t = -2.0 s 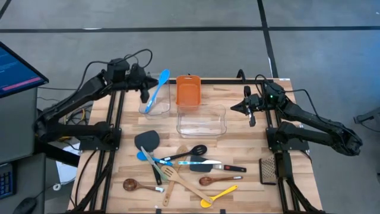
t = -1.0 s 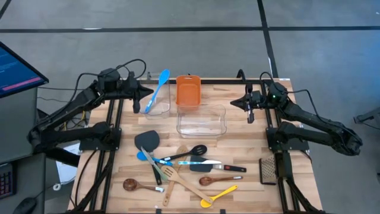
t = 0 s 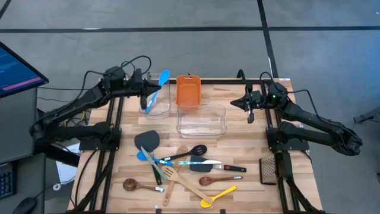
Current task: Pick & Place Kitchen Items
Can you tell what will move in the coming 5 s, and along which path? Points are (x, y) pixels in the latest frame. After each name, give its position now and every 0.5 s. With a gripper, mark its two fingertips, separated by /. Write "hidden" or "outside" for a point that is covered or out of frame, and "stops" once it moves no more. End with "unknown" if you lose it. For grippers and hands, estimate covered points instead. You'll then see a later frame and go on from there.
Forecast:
robot's left gripper: (162, 88)/(162, 88) (157, 102)/(157, 103) (162, 118)/(162, 118) (167, 138)/(167, 138) (168, 141)/(168, 141) (171, 139)/(171, 139) (178, 154)/(178, 155) (175, 171)/(175, 171) (170, 167)/(170, 167) (181, 157)/(181, 157) (186, 169)/(186, 169)
robot's right gripper: (230, 102)/(230, 102) (230, 102)/(230, 102) (230, 101)/(230, 101) (229, 106)/(229, 106) (229, 106)/(229, 106) (229, 108)/(229, 108) (227, 125)/(227, 125) (225, 136)/(225, 136) (219, 137)/(219, 137) (215, 133)/(215, 133) (216, 137)/(216, 137)

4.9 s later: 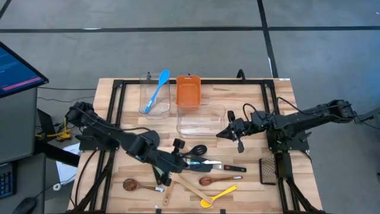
robot's left gripper: (188, 166)/(188, 166) (172, 172)/(172, 172) (165, 169)/(164, 170) (160, 165)/(157, 169) (161, 167)/(158, 174) (161, 170)/(158, 176) (161, 170)/(158, 175) (161, 171)/(160, 174) (160, 173)/(160, 173) stops

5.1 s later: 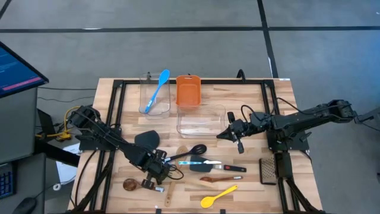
green-handled knife: hidden hidden hidden hidden (153, 163) (154, 149) (163, 132) (164, 116) (160, 105) (160, 105) (164, 107)
robot's left gripper: (159, 175)/(158, 175) (159, 173)/(158, 176) (159, 174)/(159, 175) (158, 174)/(158, 175) (164, 168)/(163, 169) (168, 145)/(168, 146) (177, 125)/(177, 125) (174, 114)/(174, 114) (164, 97)/(164, 98) (166, 104)/(166, 104) (172, 106)/(172, 106)
robot's right gripper: (216, 137)/(216, 137) (216, 137)/(216, 137) (216, 137)/(216, 137) (216, 137)/(216, 137) (216, 137)/(216, 137) (216, 137)/(216, 137) (216, 135)/(216, 135) (212, 130)/(212, 130) (193, 121)/(193, 121) (188, 114)/(188, 114) (187, 121)/(187, 121)

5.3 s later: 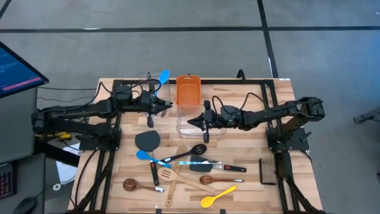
robot's right gripper: (187, 122)/(187, 122) (187, 121)/(187, 121) (187, 120)/(187, 120) (185, 114)/(186, 113) (184, 116)/(185, 106) (174, 114)/(176, 105) (166, 118)/(167, 109) (166, 117)/(166, 111) (166, 117)/(167, 114) stops

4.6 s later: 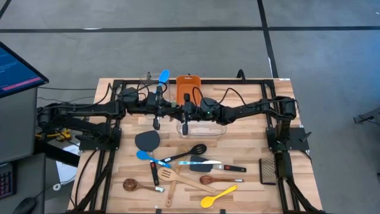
green-handled knife: (173, 112) (172, 111) (172, 111) (172, 111) (172, 111) (173, 111) (174, 110) (174, 110) (176, 108) (185, 90) (188, 89)
robot's left gripper: (179, 107)/(179, 107) (179, 106)/(179, 107) (179, 107)/(179, 107) (179, 107)/(179, 107) (179, 107)/(179, 107) (179, 107)/(179, 107) (179, 106)/(179, 107) (179, 103)/(179, 108) (163, 100)/(163, 105) (147, 103)/(147, 107) (139, 106)/(139, 111)
robot's right gripper: (167, 114)/(167, 114) (168, 114)/(168, 114) (169, 117)/(169, 114) (172, 117)/(173, 110) (172, 116)/(173, 111) (172, 115)/(173, 112) (173, 113)/(173, 113) (173, 113)/(173, 113) (175, 108)/(175, 108) (179, 85)/(179, 85) (183, 82)/(183, 82)

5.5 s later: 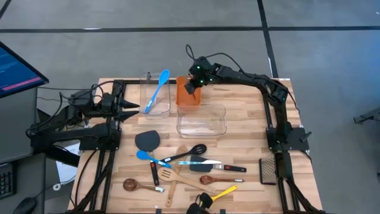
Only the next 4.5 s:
green-handled knife: (191, 87) (188, 88) (187, 90) (187, 91) stops
robot's left gripper: (141, 107)/(141, 111) (142, 107)/(141, 111) (143, 107)/(143, 112) (144, 108)/(144, 112) (144, 108)/(144, 112) (145, 109)/(144, 114) (148, 116)/(148, 117) (151, 117)/(151, 117) stops
robot's right gripper: (187, 85)/(187, 85) (188, 91)/(188, 91) (188, 95)/(188, 95) (185, 91)/(187, 90) (187, 87)/(188, 86) (186, 86)/(186, 86) (193, 101)/(193, 101) (205, 104)/(205, 104) (214, 109)/(214, 109) (218, 117)/(218, 117)

